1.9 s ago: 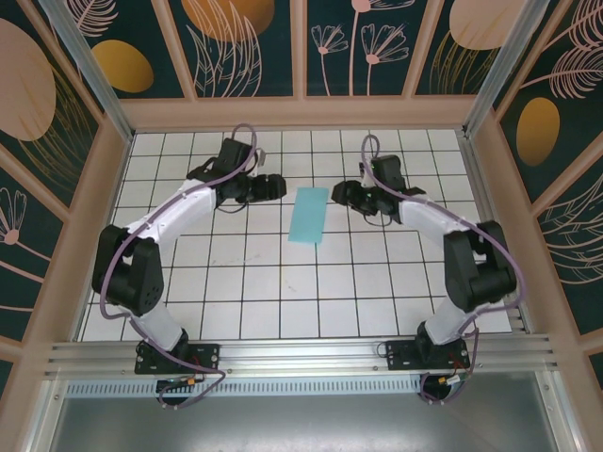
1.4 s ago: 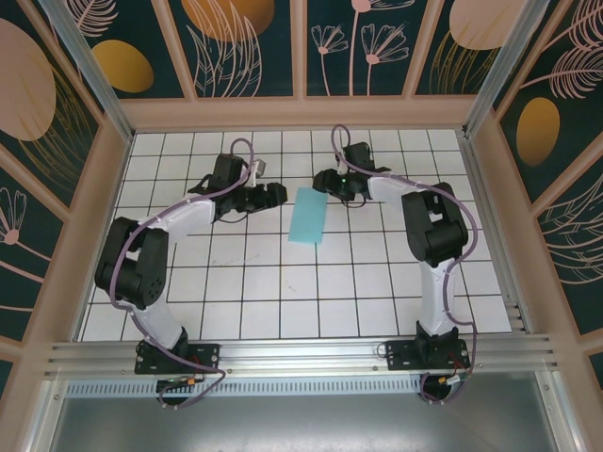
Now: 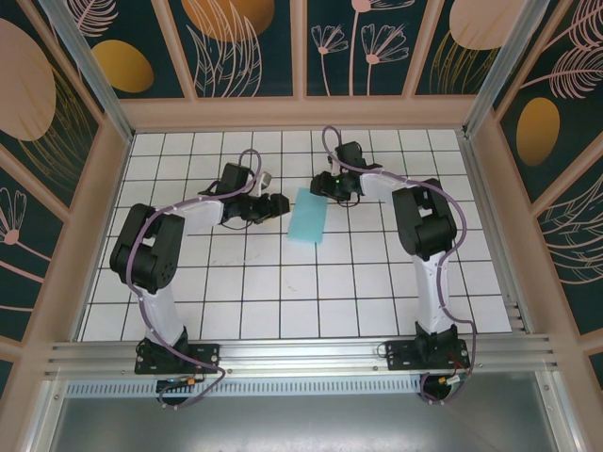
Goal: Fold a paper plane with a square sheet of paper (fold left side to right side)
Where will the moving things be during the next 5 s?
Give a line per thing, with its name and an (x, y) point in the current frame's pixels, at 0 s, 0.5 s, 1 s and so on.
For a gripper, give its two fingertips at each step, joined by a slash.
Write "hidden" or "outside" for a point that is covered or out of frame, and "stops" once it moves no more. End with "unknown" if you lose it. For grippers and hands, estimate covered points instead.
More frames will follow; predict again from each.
robot's left gripper: (277, 214)/(290, 209) (284, 214)/(296, 208) (291, 214)/(303, 209) (296, 215)/(305, 211) (297, 217)/(298, 216) (301, 218)/(302, 218) (301, 219)/(301, 218) (300, 219)/(301, 219) (281, 210)/(291, 206) (290, 199)/(298, 197) (302, 215)/(309, 213)
robot's right gripper: (313, 190)/(324, 193) (316, 191)/(325, 194) (316, 191)/(325, 194) (316, 191)/(325, 194) (320, 196)/(333, 199) (310, 243)/(327, 235) (290, 253)/(308, 237) (297, 240)/(301, 236) (298, 240)/(299, 240) (296, 244)/(296, 244) (291, 245)/(292, 245)

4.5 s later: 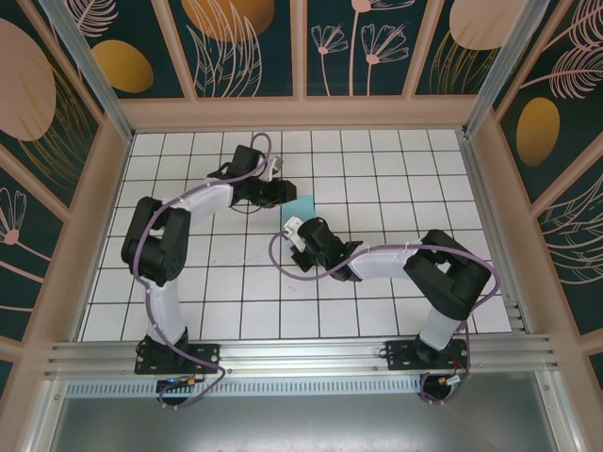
robot's left gripper: (290, 199)/(297, 197) (302, 215)/(309, 213) (302, 215)/(308, 213) (302, 215)/(308, 214) (302, 215)/(308, 214) (302, 215)/(308, 214) (302, 215)/(308, 214) (302, 215)/(308, 214) (302, 215)/(309, 214) (302, 214)/(310, 213) (290, 195)/(298, 193)
robot's right gripper: (296, 244)/(296, 244) (291, 245)/(292, 245) (298, 235)/(298, 234) (305, 233)/(306, 233) stops

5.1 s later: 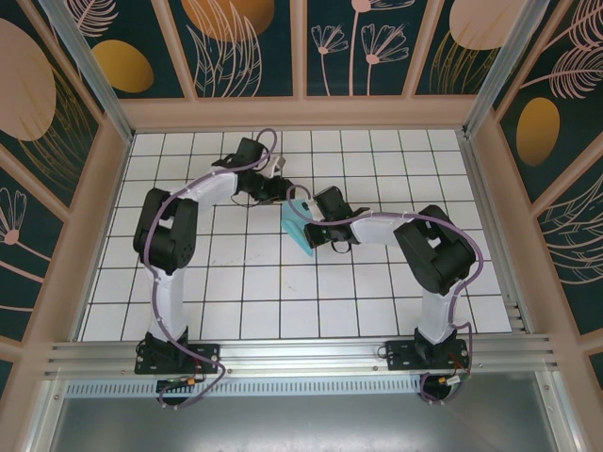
robot's left gripper: (287, 199)/(295, 197) (291, 212)/(297, 209) (292, 222)/(299, 219) (288, 228)/(295, 226) stops
robot's right gripper: (308, 234)/(309, 234) (308, 234)/(308, 233) (307, 233)/(308, 233) (307, 233)/(307, 233) (309, 222)/(317, 220) (295, 242)/(301, 240) (295, 247)/(302, 246) (298, 249)/(304, 249) (304, 252)/(306, 252) (313, 261)/(314, 261) (303, 246)/(304, 246)

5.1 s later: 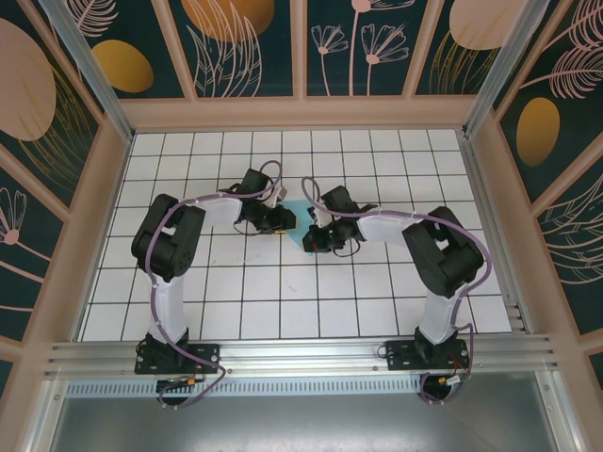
robot's left gripper: (288, 228)/(295, 227) (287, 227)/(296, 225) (289, 223)/(296, 222) (299, 238)/(305, 236) (300, 241)/(306, 239) (298, 240)/(304, 238) (285, 224)/(292, 221) (274, 216)/(284, 212) (263, 213)/(273, 207) (269, 227)/(279, 220) (278, 229)/(288, 223)
robot's right gripper: (304, 248)/(305, 248) (308, 253)/(308, 253) (308, 252)/(308, 252) (308, 252)/(308, 252) (308, 253)/(308, 253) (308, 252)/(309, 253) (308, 253)/(309, 253) (306, 252)/(307, 252) (305, 234)/(312, 235) (303, 228)/(309, 228) (311, 228)/(313, 228)

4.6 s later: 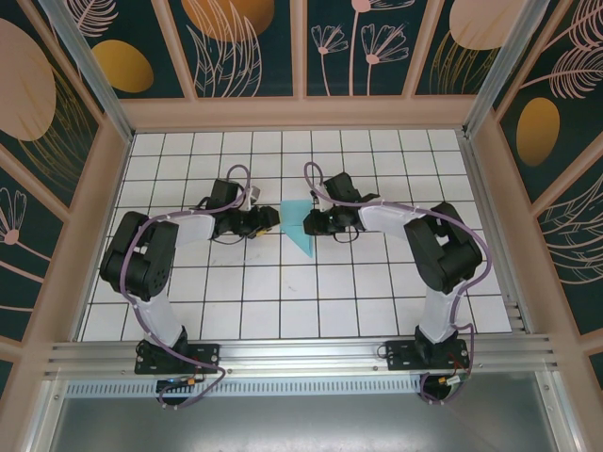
robot's left gripper: (271, 228)/(281, 221) (280, 228)/(290, 222) (290, 222)/(293, 220) (291, 222)/(293, 221) (291, 223)/(293, 221) (291, 221)/(294, 220) (288, 215)/(294, 212) (270, 194)/(279, 189) (283, 217)/(289, 214) (289, 223)/(296, 219) (291, 229)/(298, 225)
robot's right gripper: (306, 229)/(310, 229) (311, 228)/(313, 228) (311, 228)/(317, 227) (299, 233)/(315, 228) (299, 244)/(314, 238) (301, 243)/(310, 239) (304, 240)/(305, 240) stops

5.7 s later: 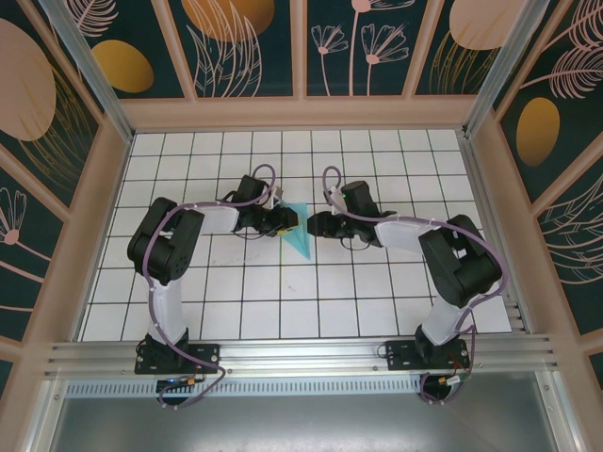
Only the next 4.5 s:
robot's left gripper: (291, 228)/(299, 224) (291, 228)/(299, 224) (291, 228)/(299, 224) (291, 228)/(299, 224) (291, 228)/(299, 224) (291, 228)/(299, 224) (291, 224)/(300, 220) (296, 214)/(303, 210) (296, 220)/(303, 216) (295, 222)/(302, 218)
robot's right gripper: (307, 227)/(315, 228) (304, 216)/(311, 219) (300, 215)/(305, 218) (302, 219)/(302, 219) (305, 219)/(305, 219) stops

